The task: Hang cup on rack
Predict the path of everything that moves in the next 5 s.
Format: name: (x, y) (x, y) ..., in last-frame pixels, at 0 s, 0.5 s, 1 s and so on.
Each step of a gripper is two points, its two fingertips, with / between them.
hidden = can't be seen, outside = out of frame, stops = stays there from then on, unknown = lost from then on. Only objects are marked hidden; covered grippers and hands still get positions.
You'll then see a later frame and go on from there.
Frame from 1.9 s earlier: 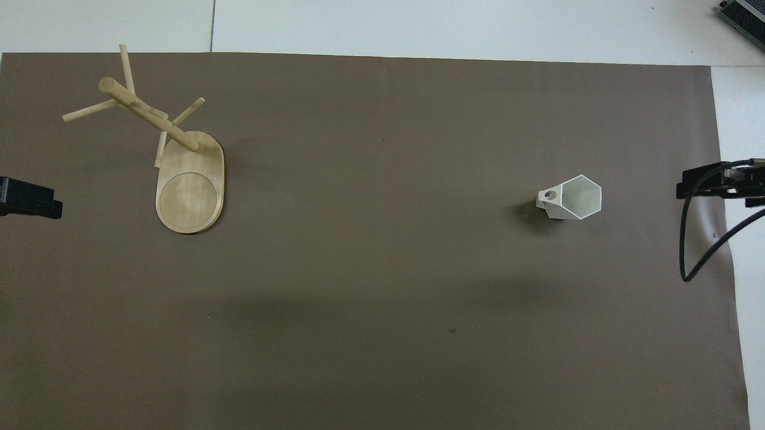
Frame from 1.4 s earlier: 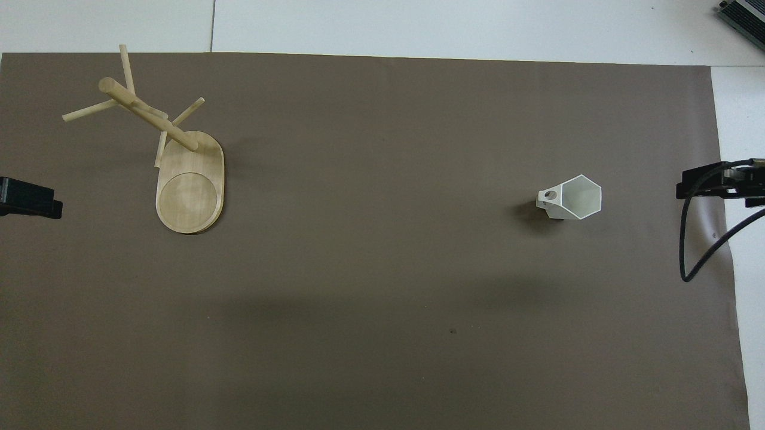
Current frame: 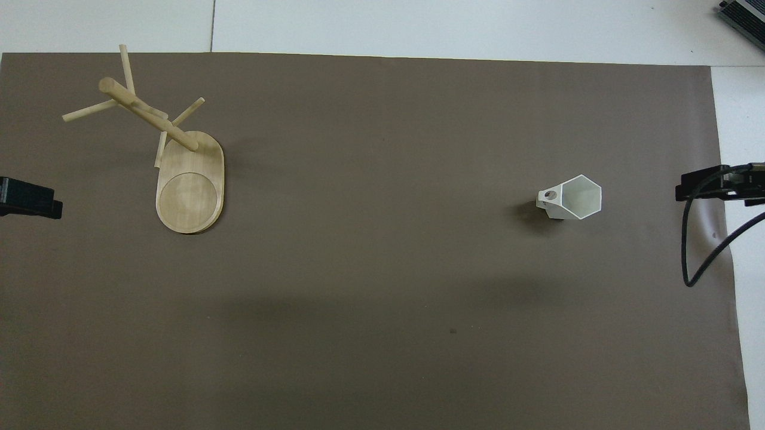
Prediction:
robot's right gripper: (746, 198)/(681, 193) (747, 196)/(682, 191) (747, 196)/(682, 191) (747, 196)/(682, 191) (745, 193)/(680, 188) (709, 182)/(651, 178) (666, 175)/(615, 173) (640, 185)/(593, 184) (626, 197)/(581, 196) (623, 200)/(578, 199) (617, 200)/(579, 199)

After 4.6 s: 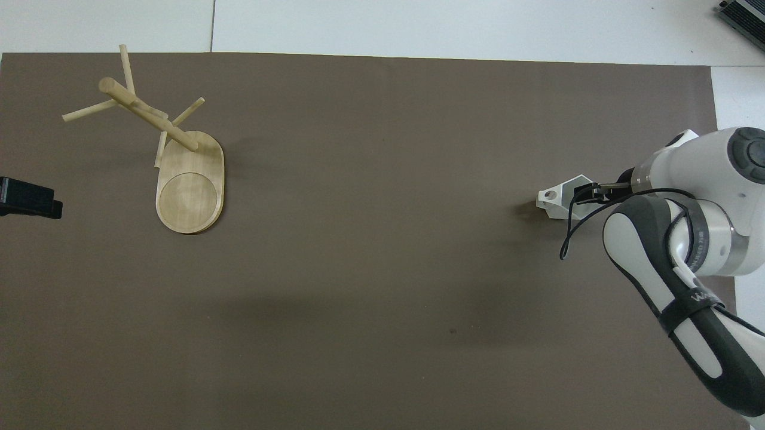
white hexagonal cup: (570, 197) (570, 197) (572, 197) (573, 196) (573, 188) (579, 182) (577, 175) (551, 167) (493, 159) (432, 155) (359, 155)
robot's left gripper: (51, 209)/outside (51, 209)/outside (51, 209)/outside (51, 209)/outside (51, 209)/outside (51, 209)/outside (57, 209)/outside (65, 212)/outside (81, 206)/(16, 219) (115, 181)/(62, 213) (166, 156)/(132, 211)
robot's right gripper: (622, 199)/(578, 198) (613, 200)/(581, 199) (599, 200)/(592, 200) (596, 199)/(594, 199) (596, 191)/(594, 191) (605, 185)/(604, 185) (610, 177)/(608, 177) (579, 171)/(577, 170) (522, 165)/(521, 165) (462, 160)/(460, 160) (396, 162)/(394, 161)

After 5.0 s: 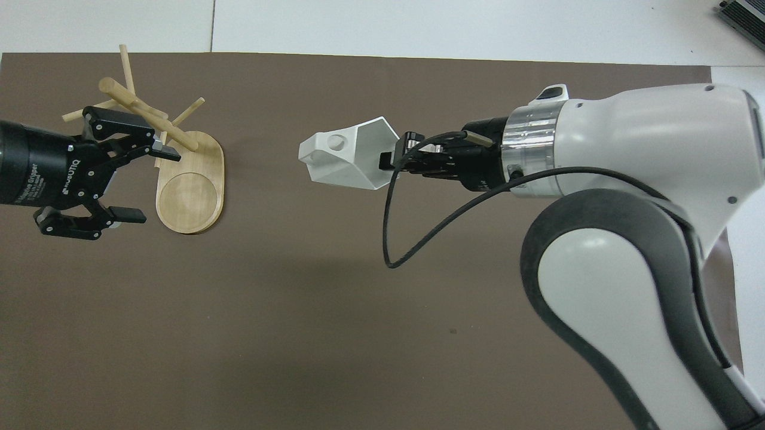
white hexagonal cup: (351, 155) (287, 167) (260, 178) (256, 180) (256, 180) (256, 181) (256, 182) (257, 178) (258, 176) (253, 171) (241, 157)
robot's left gripper: (170, 155)/(138, 212) (199, 128)/(191, 197) (216, 134)/(214, 200) (219, 138)/(218, 203) (225, 146)/(223, 211) (235, 150)/(231, 216) (239, 158)/(236, 210) (239, 160)/(237, 208) (237, 161)/(235, 207) (233, 160)/(232, 206) (223, 156)/(230, 197)
robot's right gripper: (386, 162)/(385, 161) (322, 175)/(320, 175) (295, 186)/(293, 186) (293, 188)/(291, 187) (292, 188)/(291, 188) (292, 189)/(290, 188) (292, 189)/(290, 188) (292, 189)/(290, 189) (311, 195)/(274, 183) (324, 198)/(271, 180) (378, 178)/(329, 160)

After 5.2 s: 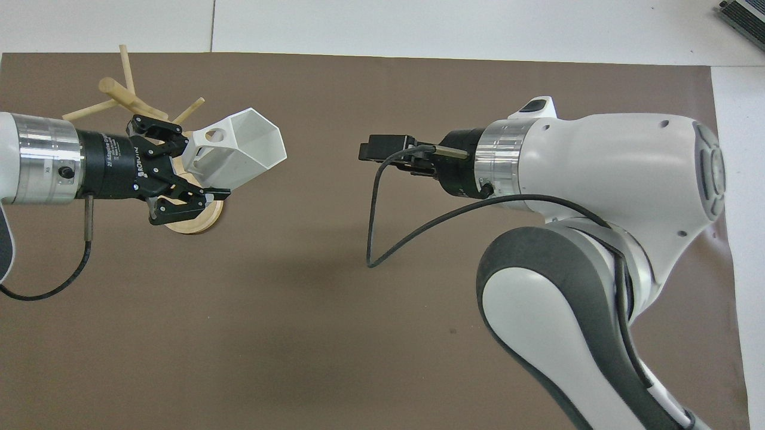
white hexagonal cup: (235, 150) (221, 144) (212, 137) (207, 136) (194, 134) (182, 127) (172, 123) (166, 123) stops
robot's left gripper: (212, 153)/(224, 191) (194, 156)/(215, 184) (191, 156)/(215, 176) (187, 158)/(213, 175) (176, 156)/(202, 171) (167, 154)/(194, 163) (159, 151)/(187, 157) (155, 151)/(182, 156) stops
robot's right gripper: (411, 166)/(363, 152) (493, 157)/(443, 157) (592, 158)/(539, 163) (646, 185)/(591, 185) (683, 210)/(625, 207) (705, 214)/(643, 210) (742, 214)/(678, 206) (747, 205)/(684, 197) (748, 206)/(685, 197) (752, 204)/(689, 195) (752, 198)/(690, 191)

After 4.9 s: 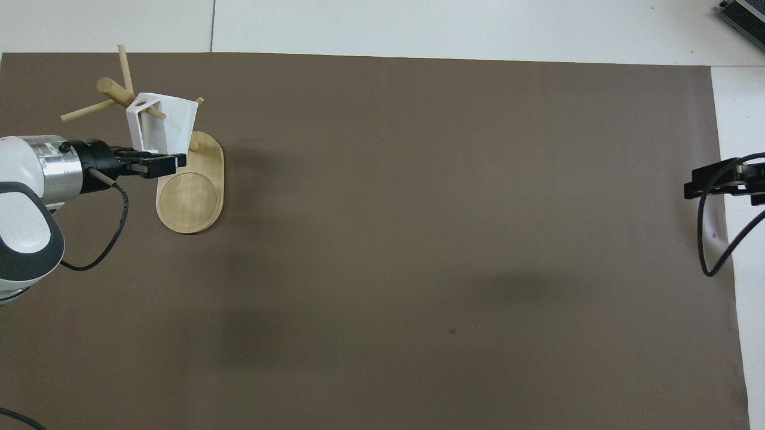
robot's left gripper: (152, 153)/(180, 157) (149, 152)/(181, 158) (142, 158)/(178, 175) (125, 161)/(152, 203) (137, 166)/(137, 222) (130, 163)/(107, 216) (135, 172)/(90, 206) (120, 185)/(59, 195) (77, 197)/(6, 194) (58, 204)/outside (55, 204)/outside

